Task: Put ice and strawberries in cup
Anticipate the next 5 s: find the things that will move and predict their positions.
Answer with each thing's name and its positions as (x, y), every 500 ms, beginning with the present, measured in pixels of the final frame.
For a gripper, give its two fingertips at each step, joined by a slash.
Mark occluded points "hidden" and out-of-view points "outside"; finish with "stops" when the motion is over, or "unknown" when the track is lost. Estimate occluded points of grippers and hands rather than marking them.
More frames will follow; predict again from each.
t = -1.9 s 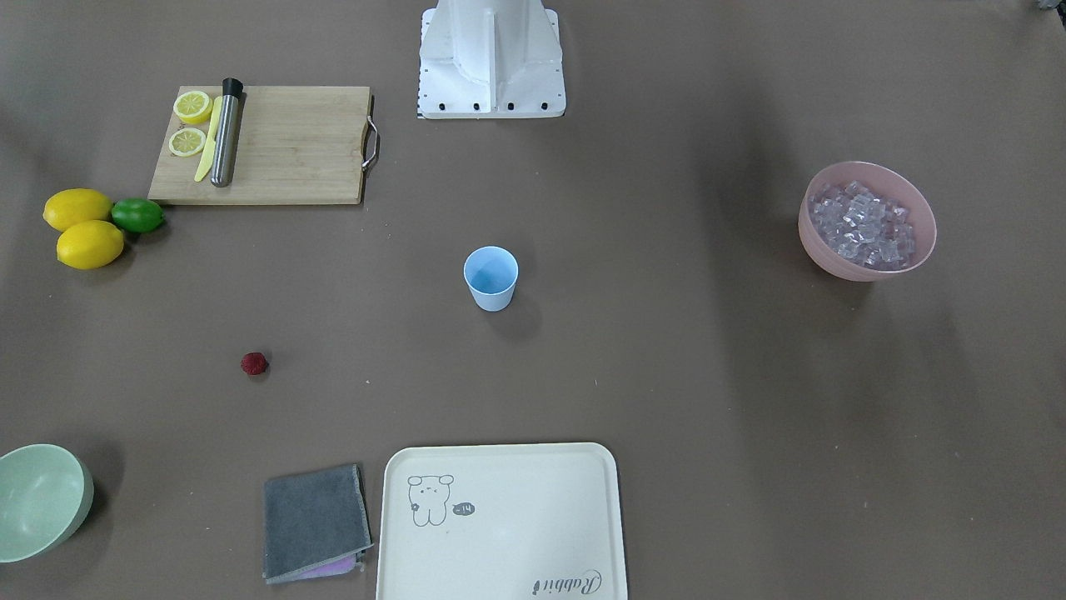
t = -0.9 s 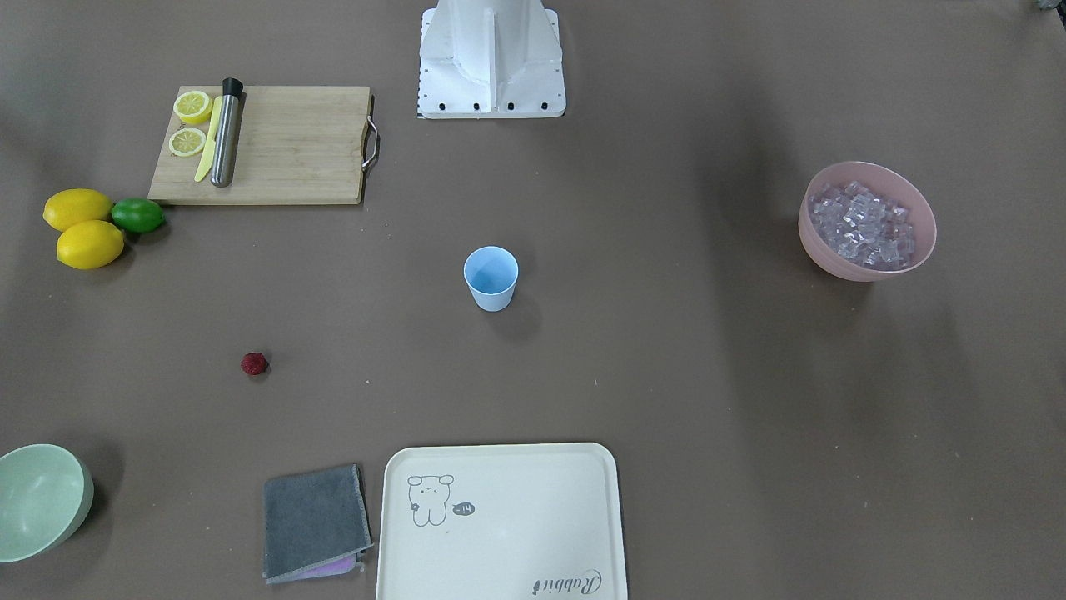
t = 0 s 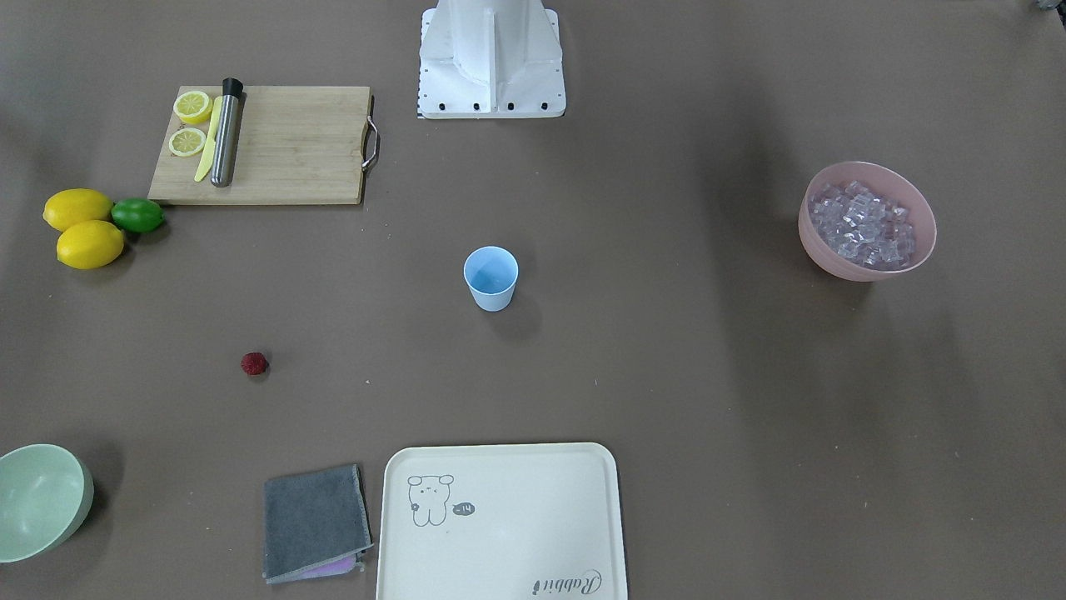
robot's left gripper: outside outside outside/(1032, 211) (982, 219)/(921, 210) (920, 215)/(863, 208) (902, 213)/(846, 205) (900, 214)/(845, 204) (893, 218)/(849, 209) (892, 220)/(850, 211) (880, 219)/(859, 214) (878, 217)/(862, 214)

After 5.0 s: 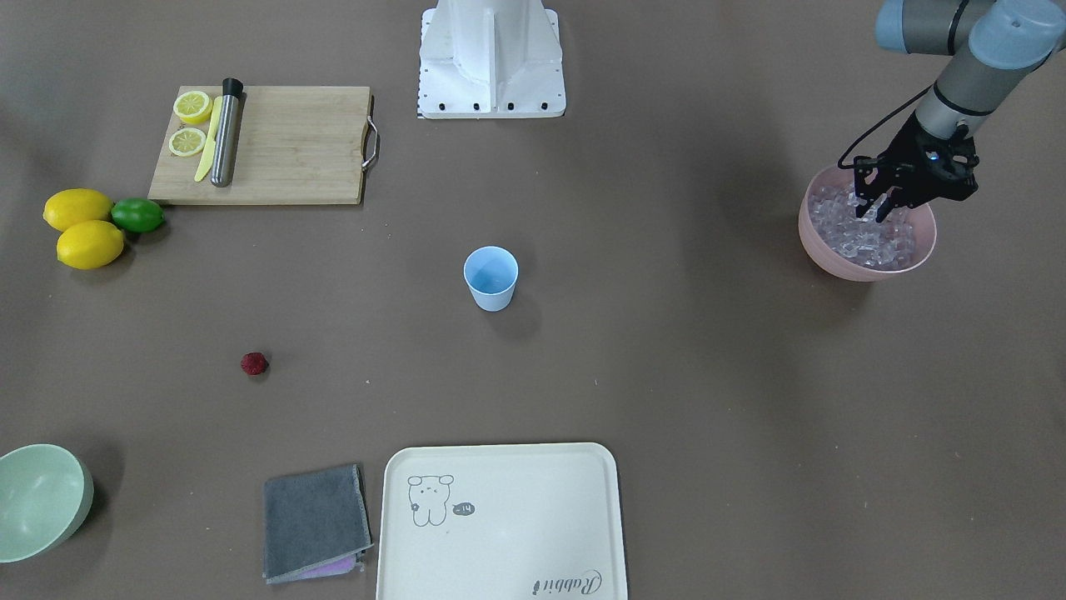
clear ice cube: (871, 210) (873, 220) (875, 229) (808, 251) (681, 276) (593, 264) (530, 256) (507, 258) (500, 259) (498, 261) (494, 272)
robot's left gripper: (878, 217)/(862, 214) (877, 216)/(861, 212) (889, 225)/(873, 220) (846, 259)/(830, 256) (701, 277)/(686, 276) (582, 264)/(566, 264) (536, 257)/(520, 257) (514, 257)/(498, 258) (510, 259)/(494, 260) stops

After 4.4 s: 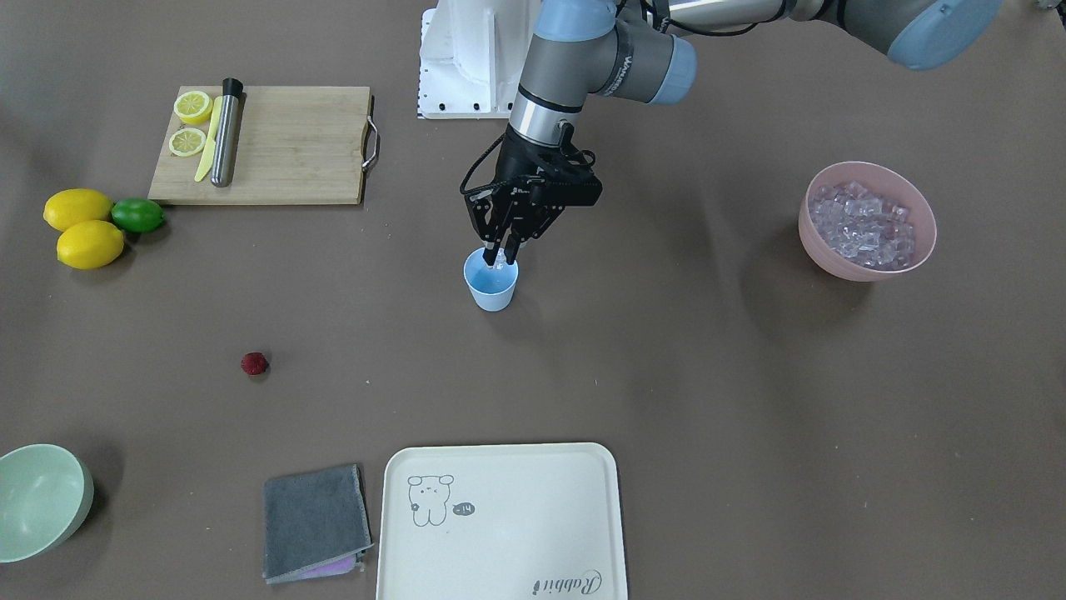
clear ice cube: (498, 260) (494, 271) (490, 282) stops
robot's left gripper: (508, 261)/(492, 262) (508, 265)/(492, 265) (511, 268)/(492, 269) (532, 255)/(481, 255) (613, 226)/(552, 221) (765, 229)/(699, 221) (908, 227)/(837, 216) (964, 226)/(895, 214) (936, 231)/(874, 220) (910, 221)/(852, 210) (903, 217)/(847, 206)

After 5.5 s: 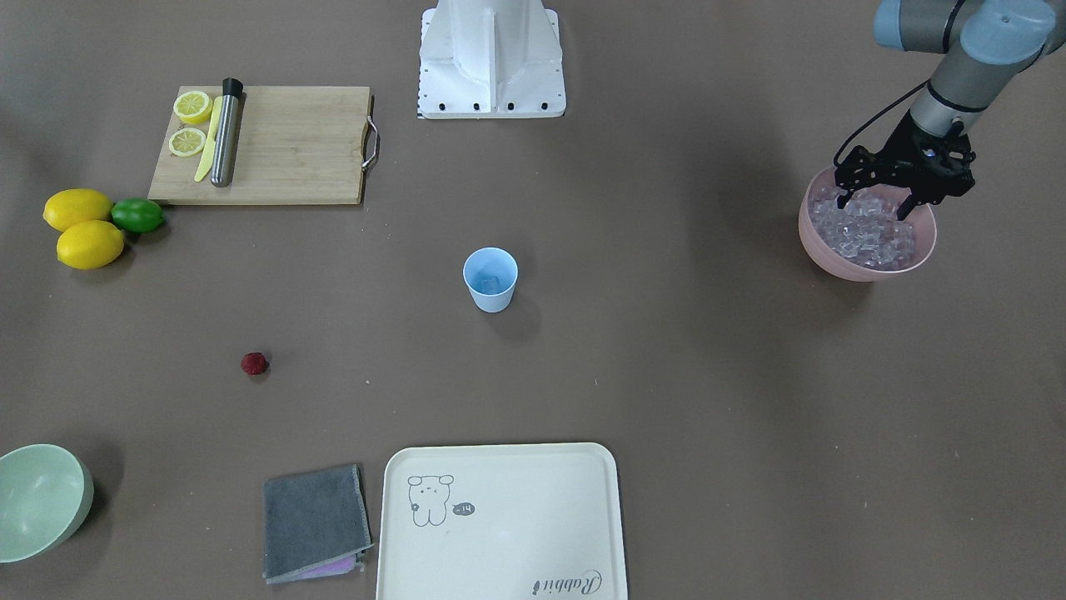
clear ice cube: (860, 210) (860, 210) (860, 210) (861, 208) (862, 206) (836, 212) (774, 229) (700, 245) (583, 253) (535, 259) (493, 265)
robot's left gripper: (900, 216)/(844, 205) (892, 216)/(841, 205) (883, 216)/(842, 207) (874, 216)/(845, 210) (877, 213)/(848, 206) (866, 215)/(838, 205) (815, 237)/(788, 226) (712, 251)/(685, 241) (592, 259)/(565, 250) (534, 266)/(505, 258) (507, 269)/(478, 261)

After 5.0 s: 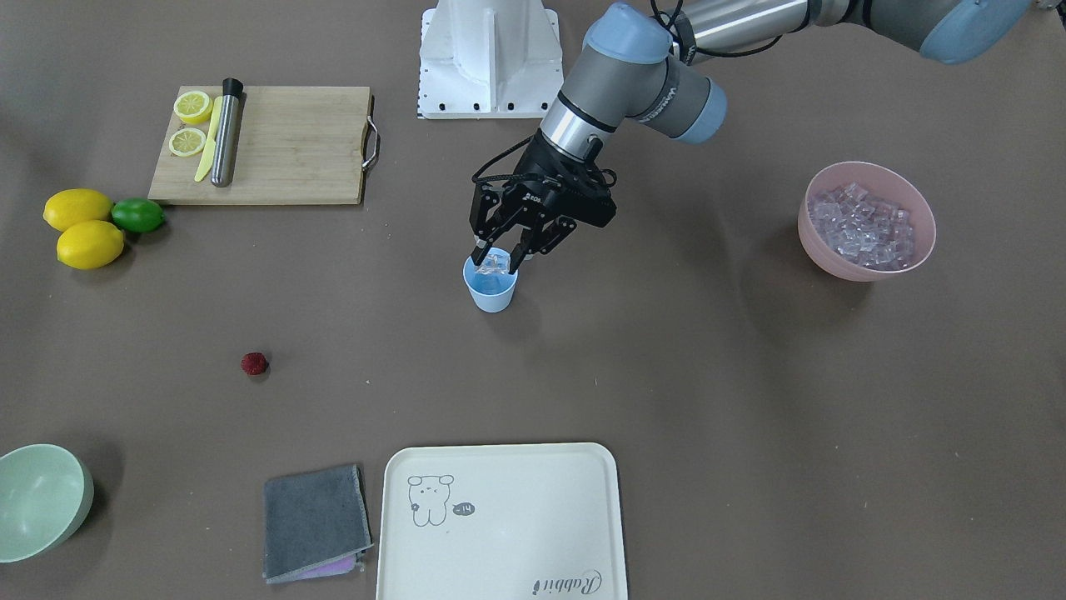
robot's left gripper: (509, 269)/(480, 262) (496, 265)/(467, 258) (502, 266)/(474, 258) (521, 262)/(468, 247) (554, 245)/(499, 228) (745, 248)/(682, 232) (977, 234)/(910, 210) outside/(1004, 190) outside/(1017, 187) stops
robot's right gripper: outside outside outside outside outside outside outside (44, 313)/outside (225, 346)/(153, 354) (268, 347)/(200, 358) (278, 354)/(215, 365)

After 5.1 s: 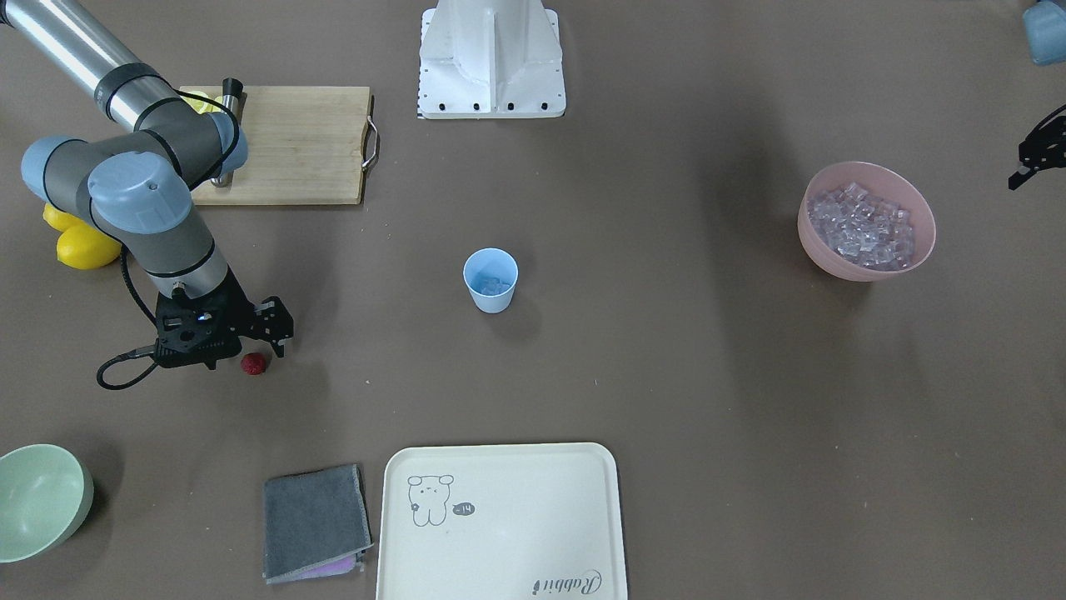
red strawberry: (255, 363) (255, 363) (255, 363) (284, 363) (337, 348) (453, 283) (475, 276) (486, 275) stops
robot's left gripper: outside/(1017, 185) outside/(1016, 184) outside/(1015, 184) outside/(1015, 184) outside/(1013, 184) outside/(1012, 184) outside/(1011, 184) outside/(1011, 184) outside/(1012, 185) outside/(1015, 178) outside
robot's right gripper: (278, 355)/(216, 366) (287, 359)/(227, 368) (283, 360)/(232, 368) (276, 372)/(254, 375) (349, 354)/(327, 355) (468, 289)/(447, 289) (501, 265)/(480, 265) (508, 263)/(470, 264) (510, 261)/(448, 264) (440, 288)/(374, 294) (319, 305)/(247, 317)

